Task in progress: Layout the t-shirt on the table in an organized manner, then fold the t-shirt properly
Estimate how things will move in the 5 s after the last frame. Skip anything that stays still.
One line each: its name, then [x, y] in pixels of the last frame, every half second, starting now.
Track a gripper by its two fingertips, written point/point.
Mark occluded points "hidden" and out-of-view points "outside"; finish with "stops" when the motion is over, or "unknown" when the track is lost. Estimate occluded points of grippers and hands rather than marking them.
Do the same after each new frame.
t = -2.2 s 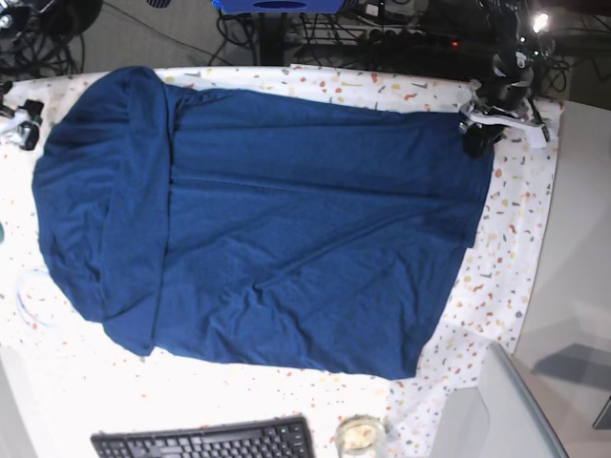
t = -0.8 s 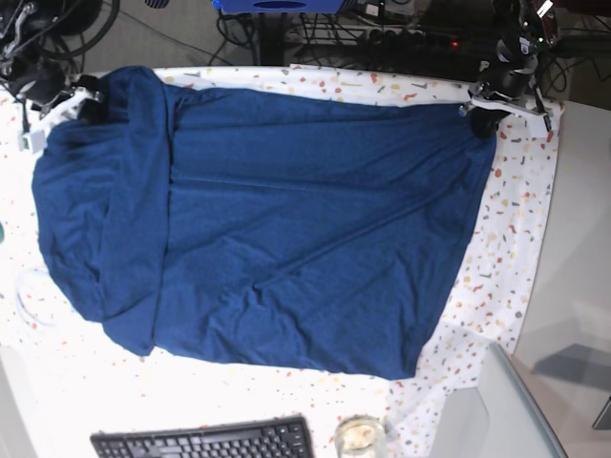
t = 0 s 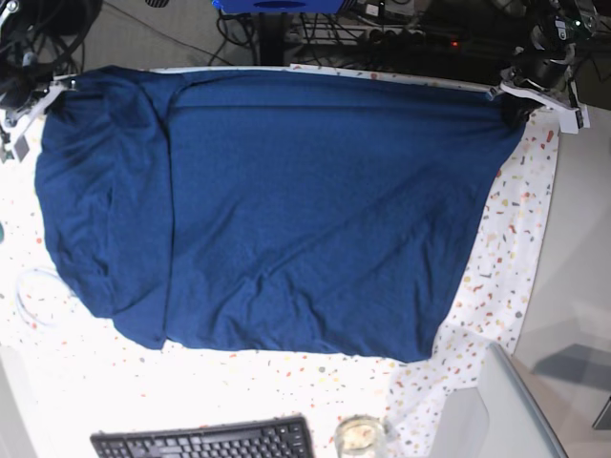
blue t-shirt: [262, 205] [263, 199] [262, 198] [263, 217] [264, 230] [264, 237] [264, 244] stops
robot's left gripper: [509, 123]/[508, 124] [507, 112]/[506, 113] [511, 112]/[510, 112] [505, 137]/[504, 138] [499, 177]/[498, 177] [498, 203]/[497, 203] [484, 226]/[483, 226] [476, 220]/[475, 221] [477, 230]/[477, 230] [478, 237]/[478, 238] [487, 241]/[486, 242]
robot's right gripper: [58, 110]/[57, 110] [52, 95]/[52, 95] [49, 109]/[48, 109] [66, 154]/[66, 154] [77, 187]/[77, 187] [88, 210]/[87, 210] [74, 219]/[73, 219] [71, 229]/[70, 229] [83, 228]/[82, 228] [79, 232]/[79, 232] [80, 232]/[79, 232]

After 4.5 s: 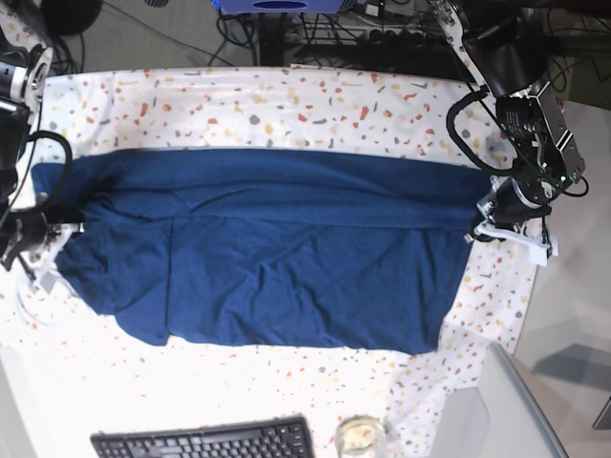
robot's left gripper: [478, 237]/[477, 237] [486, 240]/[485, 241] [481, 237]/[480, 238] [496, 250]/[465, 279] [503, 170]/[502, 170] [518, 130]/[518, 130] [518, 125]/[518, 125] [508, 115]/[508, 115] stops
robot's right gripper: [79, 232]/[79, 232] [80, 232]/[79, 232] [90, 234]/[67, 232] [79, 247]/[52, 251] [130, 210]/[98, 227] [148, 208]/[118, 227] [142, 214]/[126, 224] [123, 239]/[121, 240] [129, 248]/[106, 261] [122, 225]/[100, 240] [110, 223]/[109, 223]

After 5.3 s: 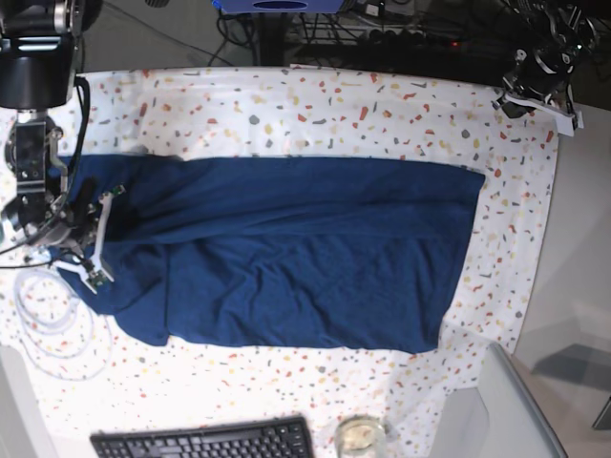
blue t-shirt: [261, 249] [259, 249] [259, 249] [259, 250] [259, 249] [256, 241] [257, 237] [256, 237] [262, 218] [264, 210] [264, 208]
robot's left gripper: [507, 115]/[507, 115] [507, 116]/[507, 116] [463, 136]/[463, 136] [439, 183]/[439, 183] [462, 181]/[462, 181] [465, 178]/[465, 178] [488, 171]/[488, 171] [467, 173]/[467, 173] [493, 146]/[493, 146] [503, 133]/[503, 133] [503, 132]/[503, 132]
robot's right gripper: [99, 239]/[98, 240] [113, 250]/[91, 264] [80, 230]/[57, 236] [68, 206]/[68, 207] [71, 188]/[70, 188] [55, 177]/[55, 177] [60, 190]/[60, 190] [69, 177]/[68, 177] [65, 154]/[65, 154] [64, 146]/[64, 146] [60, 153]/[60, 153]

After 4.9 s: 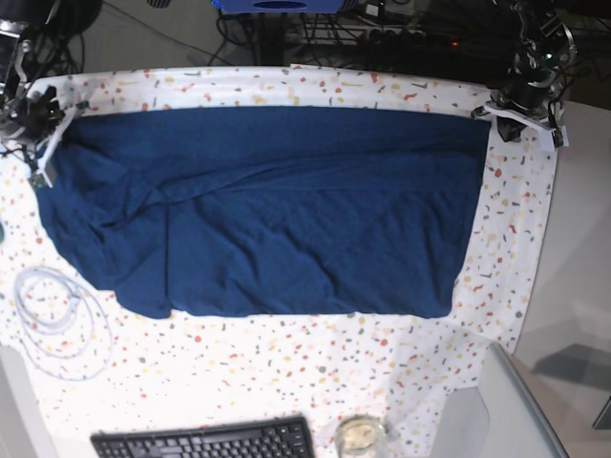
robot's left gripper: [503, 139]/[503, 139] [519, 146]/[519, 146] [505, 147]/[490, 161] [475, 158]/[462, 169] [481, 154]/[469, 167] [474, 161]/[463, 174] [475, 159]/[464, 172] [470, 164]/[469, 165] [463, 186]/[462, 187] [466, 201]/[466, 202] [464, 217]/[463, 218]
robot's right gripper: [63, 147]/[63, 148] [65, 175]/[64, 175] [69, 174]/[69, 174] [69, 174]/[69, 174] [69, 173]/[68, 173] [68, 173]/[68, 173] [68, 173]/[68, 173] [68, 173]/[68, 173] [69, 167]/[68, 167] stops

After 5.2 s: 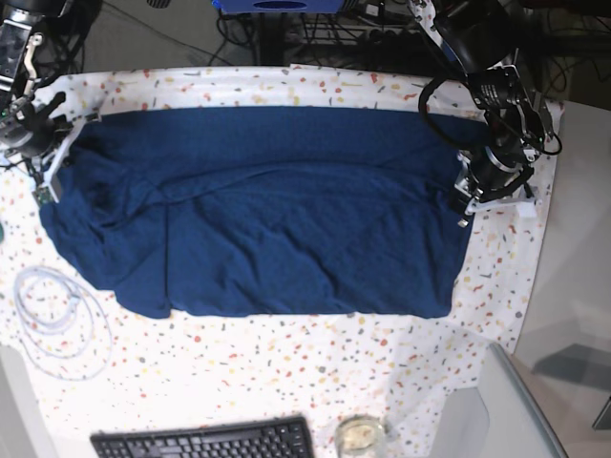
robot's left gripper: [456, 213]/[456, 214] [457, 226]/[453, 234] [486, 194]/[475, 222] [500, 146]/[500, 146] [415, 160]/[415, 160] [417, 165]/[417, 165] [459, 147]/[459, 147] [500, 159]/[500, 159] [531, 118]/[512, 136] [484, 137]/[470, 152] [478, 141]/[478, 141]
robot's right gripper: [69, 167]/[69, 167] [70, 167]/[69, 167] [67, 174]/[67, 174] [176, 203]/[176, 204] [206, 191]/[206, 191] [189, 172]/[189, 172] [106, 154]/[106, 154] [85, 174]/[84, 174] [82, 161]/[81, 161] [65, 163]/[65, 163] [63, 147]/[62, 147]

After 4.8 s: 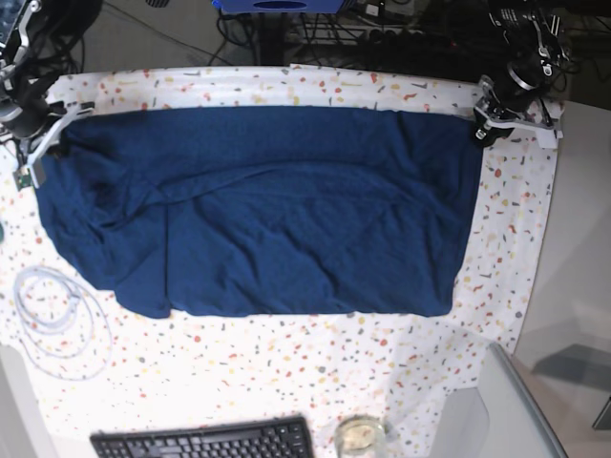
blue t-shirt: [261, 208] [259, 207] [259, 206] [255, 215] [257, 216] [268, 200] [275, 188] [275, 188] [277, 186] stops
robot's left gripper: [479, 141]/[476, 145] [479, 145]/[478, 145] [478, 139]/[478, 140] [487, 154]/[486, 154] [515, 200]/[514, 200] [520, 153]/[520, 153] [507, 127]/[507, 128] [523, 149]/[523, 150] [522, 134]/[522, 134] [518, 126]/[518, 126] [530, 117]/[512, 136]
robot's right gripper: [63, 159]/[63, 159] [54, 145]/[23, 130] [53, 145]/[35, 131] [34, 157]/[33, 157] [7, 204]/[6, 204] [24, 173]/[23, 173] [60, 140]/[59, 140] [57, 155]/[56, 155] [60, 123]/[59, 123] [68, 115]/[67, 115] [66, 132]/[38, 126]

